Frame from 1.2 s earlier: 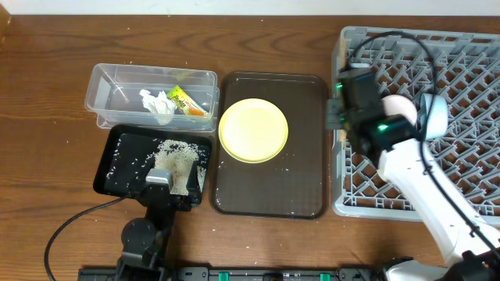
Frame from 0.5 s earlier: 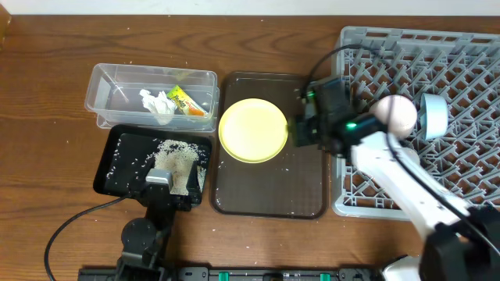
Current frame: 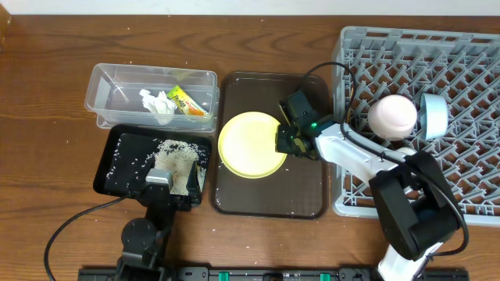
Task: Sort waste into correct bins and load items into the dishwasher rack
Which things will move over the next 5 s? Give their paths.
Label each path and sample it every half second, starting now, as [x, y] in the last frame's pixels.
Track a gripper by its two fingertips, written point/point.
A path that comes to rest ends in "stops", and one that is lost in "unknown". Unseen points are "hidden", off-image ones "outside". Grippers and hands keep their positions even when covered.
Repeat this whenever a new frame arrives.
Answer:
yellow plate: [252, 144] [319, 80] [431, 39] [414, 53] [405, 58] stops
robot's right gripper: [286, 142]/[286, 142] [367, 83]/[367, 83] [464, 60]/[464, 60] [436, 62]/[442, 64] [414, 55]/[441, 59] [306, 147]/[351, 124] [322, 164]/[368, 136] [381, 166]/[431, 164] [369, 164]/[412, 164] [368, 159]/[411, 158] [368, 159]/[411, 158]

